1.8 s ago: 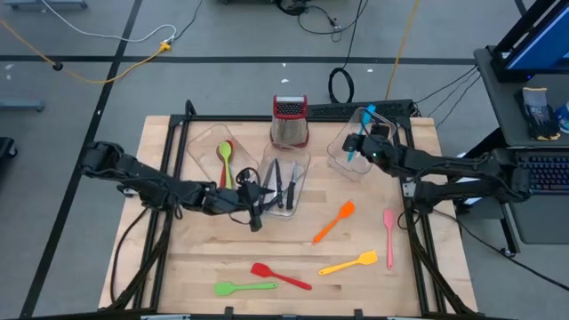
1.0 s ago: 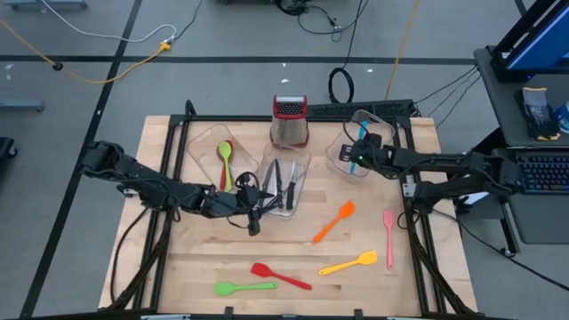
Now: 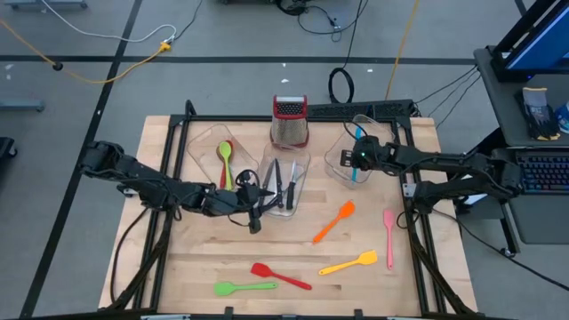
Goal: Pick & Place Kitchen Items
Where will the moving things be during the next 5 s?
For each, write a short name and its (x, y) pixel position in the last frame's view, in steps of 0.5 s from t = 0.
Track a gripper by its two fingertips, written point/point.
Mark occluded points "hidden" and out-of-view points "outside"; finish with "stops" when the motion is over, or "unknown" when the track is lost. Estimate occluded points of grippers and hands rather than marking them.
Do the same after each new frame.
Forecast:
blue spatula: (357, 155) (357, 156) (359, 159) (360, 162) (357, 164) (353, 166) stops
robot's left gripper: (275, 194)/(278, 203) (275, 192)/(278, 202) (275, 190)/(278, 199) (275, 190)/(278, 199) (275, 190)/(278, 199) (275, 190)/(278, 200) (274, 204)/(275, 214) (262, 238)/(264, 247) (249, 266)/(249, 275) (231, 277)/(232, 286) (229, 285)/(229, 296)

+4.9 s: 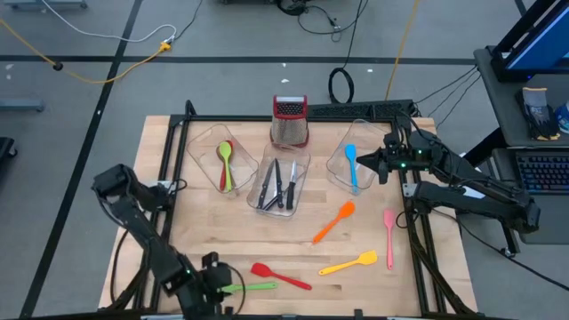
green spatula: (244, 287) (244, 287) (244, 287) (244, 287) (244, 287) (244, 287) (244, 287) (245, 286) (253, 290) (262, 298) (262, 298)
robot's left gripper: (231, 283)/(232, 294) (223, 289)/(224, 299) (223, 283)/(225, 302) (223, 281)/(224, 299) (223, 279)/(224, 296) (227, 279)/(228, 297) (226, 278)/(226, 293) (227, 284)/(227, 287) (235, 281)/(235, 282) (247, 269)/(247, 269) (250, 294)/(250, 299)
robot's right gripper: (356, 160)/(356, 159) (356, 160)/(356, 159) (356, 160)/(356, 159) (357, 154)/(357, 154) (349, 157)/(349, 157) (349, 158)/(349, 157) (349, 158)/(349, 157) (349, 159)/(349, 158) (348, 162)/(348, 161) (347, 175)/(346, 174) (346, 174)/(346, 174)

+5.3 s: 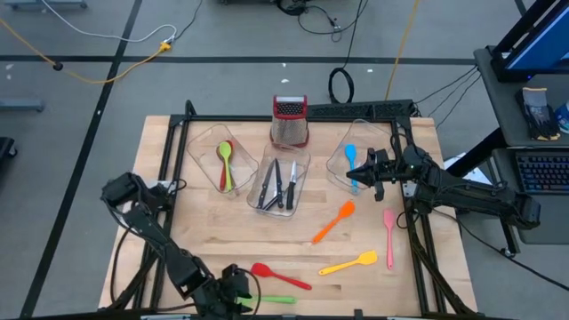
robot's left gripper: (252, 298)/(253, 310) (246, 311)/outside (255, 298)/(258, 310) (247, 295)/(251, 309) (234, 297)/(239, 309) (236, 295)/(242, 313) (235, 292)/(241, 317) (239, 289)/(241, 315) (242, 283)/(243, 309) (248, 291)/(246, 301) (248, 289)/(248, 292)

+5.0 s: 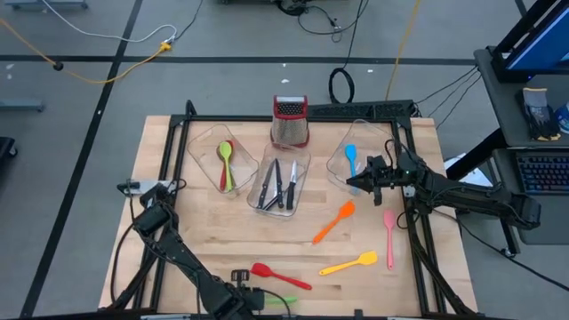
green spatula: (265, 301) (269, 252) (287, 233) (301, 225) (302, 218) (302, 212) (306, 212) (310, 212) (311, 209) (308, 202) (341, 182)
robot's left gripper: (248, 289)/(248, 292) (250, 252)/(251, 255) (271, 238)/(272, 241) (284, 234)/(285, 237) (282, 223)/(284, 226) (284, 222)/(285, 225) (285, 222)/(286, 225) (285, 223)/(287, 226) (286, 215)/(288, 223) (285, 181)/(286, 202) (273, 169)/(277, 190)
robot's right gripper: (346, 181)/(346, 181) (350, 188)/(350, 187) (354, 217)/(354, 216) (331, 222)/(331, 222) (318, 217)/(318, 216) (314, 220)/(313, 213) (311, 209)/(310, 201) (312, 203)/(312, 200) (316, 203)/(316, 202) (323, 199)/(323, 198) (340, 185)/(341, 185)

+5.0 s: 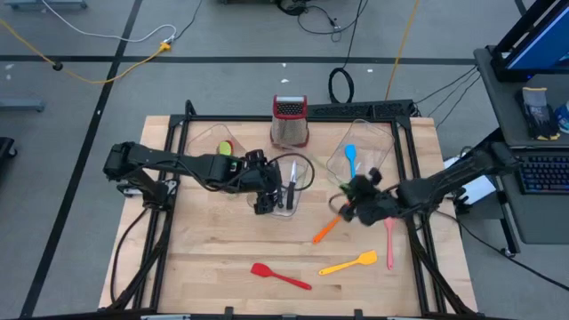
green spatula: (341, 182) (366, 155) (365, 155) (363, 156) (359, 163) (356, 169) stops
robot's left gripper: (273, 169)/(277, 190) (277, 182)/(279, 203) (279, 191)/(279, 213) (273, 205)/(272, 225) (271, 219)/(269, 240) (270, 226)/(267, 248) stops
robot's right gripper: (340, 185)/(341, 185) (369, 173)/(370, 173) (359, 179)/(360, 179) (355, 174)/(357, 174) (354, 172)/(356, 172) (352, 179)/(354, 179) (353, 172)/(355, 172) (353, 172)/(354, 172) (362, 175)/(368, 176) (350, 173)/(360, 174) (349, 173)/(359, 172)

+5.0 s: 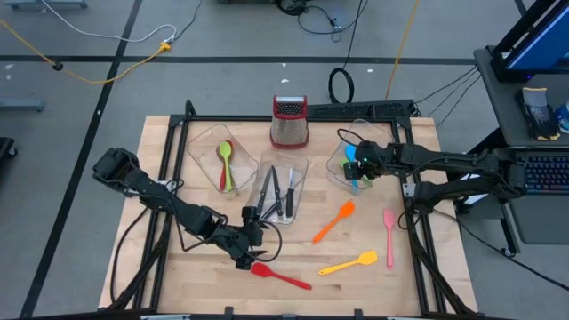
green spatula: (356, 173) (356, 173) (356, 173) (356, 173) (356, 172) (357, 172) (364, 166) (365, 160) (359, 160) (350, 164) (349, 164)
robot's right gripper: (349, 173)/(359, 172) (352, 175)/(362, 171) (353, 174)/(362, 169) (352, 178)/(360, 174) (352, 175)/(357, 172) (355, 173)/(356, 172) (358, 169)/(359, 169) (359, 159)/(361, 159) (352, 158)/(356, 159) (351, 160)/(356, 161) (353, 171)/(354, 171)

